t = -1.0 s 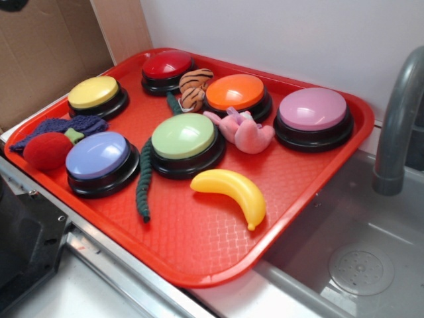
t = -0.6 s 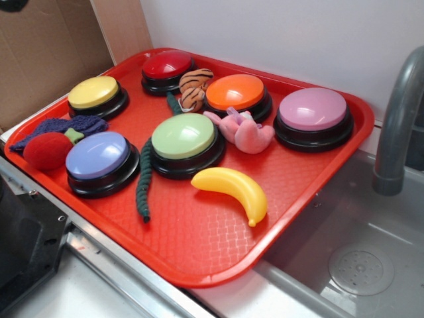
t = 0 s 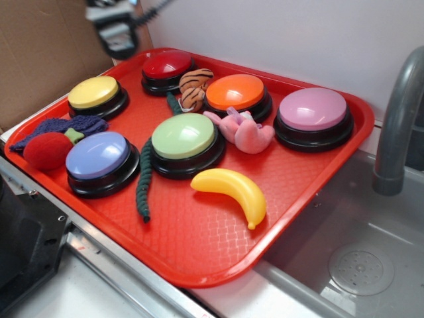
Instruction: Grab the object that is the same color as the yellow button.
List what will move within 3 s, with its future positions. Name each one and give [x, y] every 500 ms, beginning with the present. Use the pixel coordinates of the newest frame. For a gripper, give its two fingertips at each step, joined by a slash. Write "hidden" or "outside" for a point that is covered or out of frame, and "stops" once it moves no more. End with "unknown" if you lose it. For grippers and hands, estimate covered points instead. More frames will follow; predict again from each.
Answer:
yellow toy banana: [235, 188] [235, 188] [237, 189] [243, 189] [250, 189] [221, 144] [168, 69]
robot's right gripper: [130, 7]/[133, 40] [244, 56]/[217, 97] [277, 122]/[226, 157] [273, 163]/[221, 191] [279, 191]/[236, 210] [264, 170]/[232, 187] [206, 76]/[190, 93]

